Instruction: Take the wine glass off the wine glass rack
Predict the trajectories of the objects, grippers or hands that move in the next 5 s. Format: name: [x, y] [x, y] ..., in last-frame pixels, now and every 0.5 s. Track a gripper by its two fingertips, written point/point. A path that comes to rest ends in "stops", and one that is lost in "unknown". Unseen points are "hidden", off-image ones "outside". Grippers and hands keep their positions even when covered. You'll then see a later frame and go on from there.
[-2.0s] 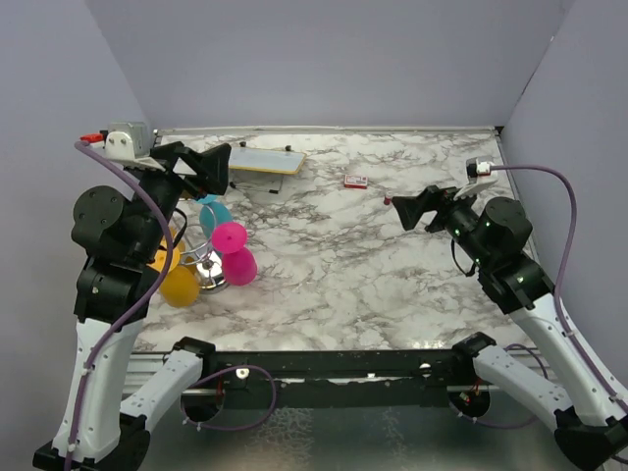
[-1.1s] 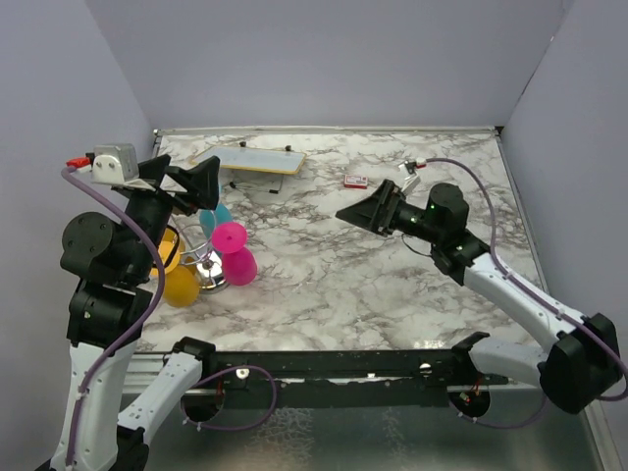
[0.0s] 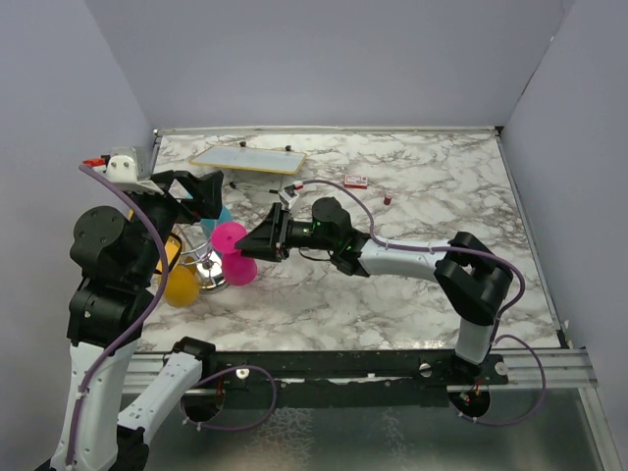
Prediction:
pink wine glass: [237, 258] [237, 258] [235, 255] [235, 253] [266, 259] [333, 208] [349, 218] [360, 231] [373, 238] [374, 236] [369, 238]
robot's left gripper: [176, 170]/[220, 170] [175, 171]/[219, 171] [174, 171]/[219, 172] [176, 173]/[220, 173] [178, 173]/[221, 173] [195, 172]/[235, 170] [245, 169]/[276, 175] [299, 200]/[317, 206] [344, 225]/[358, 230] [331, 218]/[353, 224] [335, 220]/[351, 222]
robot's right gripper: [236, 247]/[241, 254] [235, 245]/[237, 248] [235, 245]/[236, 246] [239, 244]/[240, 245] [265, 271]/[265, 272] [334, 247]/[335, 245] [367, 263]/[367, 261] [389, 266]/[389, 264] [395, 272]/[394, 270] [398, 269]/[398, 268] [397, 267]/[397, 266]

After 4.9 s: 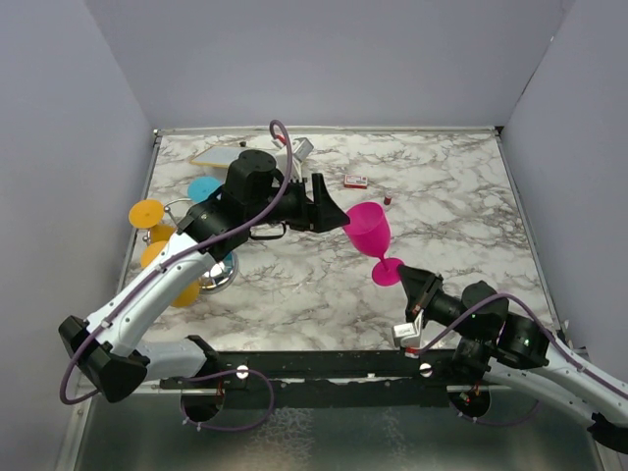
pink wine glass: [371, 236] [361, 246] [346, 226] [341, 202] [348, 201] [344, 206] stops
robot's left gripper: [330, 217]/[349, 220] [344, 231]/[351, 232] [329, 229]/[329, 229] [318, 185]/[319, 185] [332, 192]/[332, 192] [327, 199]/[328, 199] [321, 199]/[333, 202] [296, 173]/[330, 180] [222, 187]/[266, 194] [202, 180]/[240, 186] [215, 181]/[235, 189]
robot's right gripper: [397, 267]/[397, 266] [396, 266]/[396, 266] [392, 280]/[383, 262] [376, 247]/[404, 212] [406, 190]/[447, 186] [394, 203]/[429, 207] [392, 211]/[426, 216] [391, 211]/[424, 215] [377, 218]/[405, 215] [359, 212]/[381, 206] [363, 214]/[386, 208]

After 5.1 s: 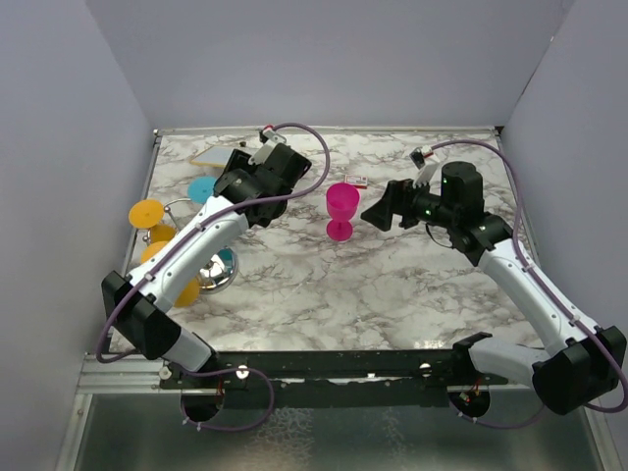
blue wine glass: [214, 212] [214, 212] [214, 212] [214, 212] [221, 209] [228, 203] [232, 196] [264, 188] [298, 180] [331, 172] [342, 177]
robot's left gripper: [215, 184]/[234, 191] [213, 188]/[226, 193] [214, 188]/[223, 192] [215, 189]/[220, 191] [214, 187]/[216, 187] [214, 178]/[215, 179] [218, 170]/[219, 171] [224, 138]/[225, 138] [247, 130]/[248, 130] [282, 161]/[283, 161] [284, 165]/[285, 165]
robot's right gripper: [363, 214]/[387, 207] [364, 218]/[388, 211] [364, 219]/[388, 212] [364, 220]/[388, 213] [364, 220]/[387, 213] [364, 220]/[387, 213] [364, 220]/[388, 213] [364, 219]/[389, 212] [360, 209]/[378, 200] [362, 183]/[371, 170] [356, 186]/[359, 181]

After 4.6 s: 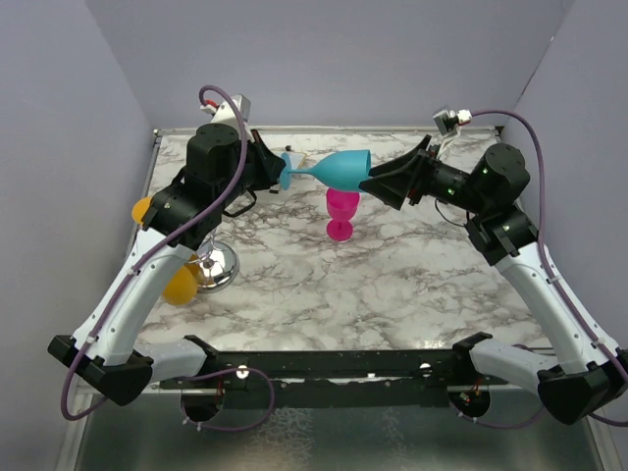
blue wine glass: [335, 171] [344, 180] [370, 186] [441, 185] [415, 218] [395, 224] [390, 215] stops
robot's left gripper: [282, 161]/[283, 161] [287, 168]/[288, 168] [271, 170]/[297, 168] [251, 174]/[283, 176] [231, 177]/[265, 178] [219, 182]/[254, 183] [216, 182]/[252, 182] [216, 184]/[251, 184] [210, 182]/[247, 182] [198, 176]/[236, 175] [190, 178]/[228, 175]
robot's right gripper: [361, 183]/[369, 171] [356, 186]/[358, 184] [386, 193]/[387, 192] [445, 190]/[447, 190] [403, 214]/[405, 214] [382, 219]/[383, 218] [377, 212]/[378, 211] [376, 211]/[380, 210] [372, 197]/[389, 190] [341, 220]/[357, 201] [265, 265]/[278, 241]

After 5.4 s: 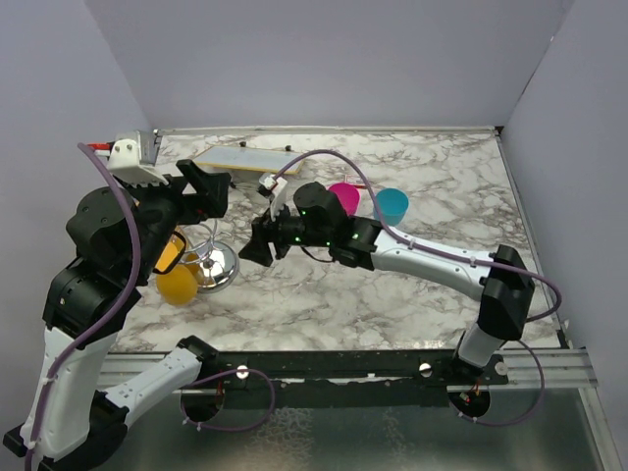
yellow wine glass: [174, 278] [173, 276] [178, 275] [182, 274] [182, 274] [182, 274] [189, 271] [206, 267] [214, 258] stops
yellow wine glass: [161, 232] [163, 235] [161, 236] [161, 237] [161, 237] [161, 237] [162, 241] [164, 246] stops
robot's left gripper: [188, 176]/[228, 173] [190, 185]/[229, 183] [187, 184]/[226, 181] [186, 184]/[225, 182] [179, 187]/[217, 183] [175, 187]/[214, 183] [174, 187]/[213, 183] [174, 187]/[213, 182] [176, 187]/[215, 183] [180, 189]/[218, 184] [196, 188]/[234, 185]
robot's right gripper: [240, 254]/[250, 240] [225, 245]/[232, 236] [230, 235]/[237, 229] [238, 228]/[243, 224] [237, 229]/[244, 224] [232, 227]/[239, 222] [236, 217]/[240, 213] [236, 201]/[240, 197] [230, 187]/[234, 182] [227, 190]/[238, 173] [238, 193]/[252, 171]

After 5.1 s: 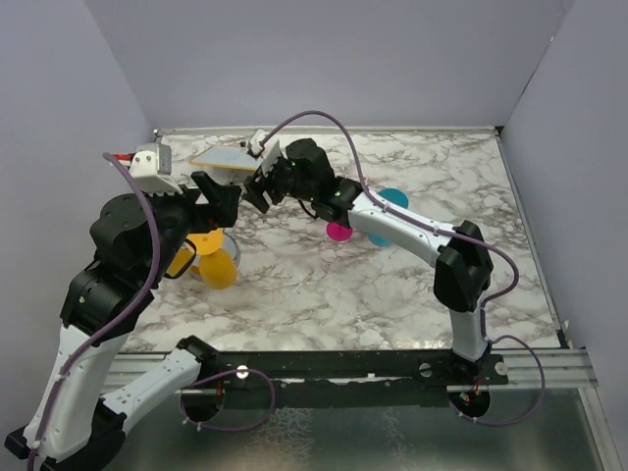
robot's left gripper: [201, 189]/[239, 186] [218, 208]/[258, 209] [198, 231]/[231, 233] [207, 225]/[238, 231] [202, 218]/[234, 223] [168, 188]/[212, 182] [182, 184]/[226, 181] [173, 183]/[218, 181] stops
robot's right gripper: [242, 197]/[256, 175] [284, 203]/[304, 182] [309, 204]/[331, 182] [309, 206]/[331, 185] [304, 208]/[326, 190] [263, 229]/[271, 231] [229, 236]/[234, 242] [218, 241]/[222, 245] [214, 240]/[216, 243] stops

